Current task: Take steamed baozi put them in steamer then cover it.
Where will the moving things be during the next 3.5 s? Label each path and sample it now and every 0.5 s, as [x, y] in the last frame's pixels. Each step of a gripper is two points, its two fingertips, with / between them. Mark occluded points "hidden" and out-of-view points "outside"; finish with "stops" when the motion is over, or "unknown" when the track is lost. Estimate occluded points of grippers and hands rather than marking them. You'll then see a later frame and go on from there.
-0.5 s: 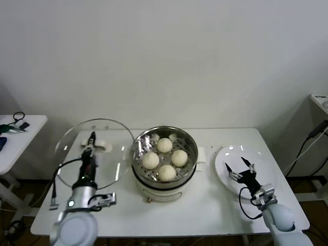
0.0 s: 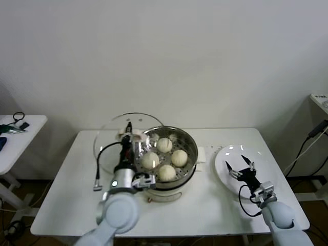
glass lid with white handle: [130, 145] [143, 149] [156, 153] [164, 155] stops
robot's left gripper: [125, 123]/[125, 124] [154, 125]/[154, 127] [164, 130]/[164, 132] [164, 132]/[164, 133] [163, 133]/[164, 134] [162, 133]/[162, 136] [158, 129]/[160, 141] [145, 130]/[152, 146]

